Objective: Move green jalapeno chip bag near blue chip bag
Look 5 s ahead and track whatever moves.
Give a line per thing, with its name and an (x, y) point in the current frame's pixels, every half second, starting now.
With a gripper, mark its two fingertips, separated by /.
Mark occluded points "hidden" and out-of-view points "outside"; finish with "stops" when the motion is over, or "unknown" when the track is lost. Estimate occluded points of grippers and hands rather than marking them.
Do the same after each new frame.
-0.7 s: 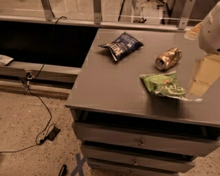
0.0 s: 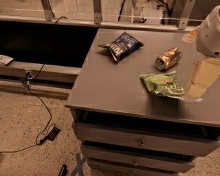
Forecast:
green jalapeno chip bag: (165, 86) (165, 86) (165, 86) (165, 85) (163, 83) (166, 82) (168, 69) (173, 51) (175, 40) (168, 33) (152, 21)
robot gripper: (184, 39)/(186, 99) (180, 47)/(182, 104) (178, 57)/(179, 107) (178, 69)/(176, 105) (176, 84)/(175, 93) (178, 75)/(179, 81) (182, 56)/(183, 62) (189, 35)/(189, 42) (193, 20)/(193, 29) (186, 11)/(187, 19) (166, 2)/(168, 9)

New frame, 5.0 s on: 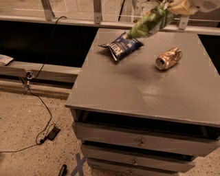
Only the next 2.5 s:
green jalapeno chip bag: (152, 21) (142, 14) (131, 7) (123, 5) (120, 13) (118, 18)
robot gripper: (166, 2)/(168, 9) outside outside outside outside (125, 1)/(125, 6)

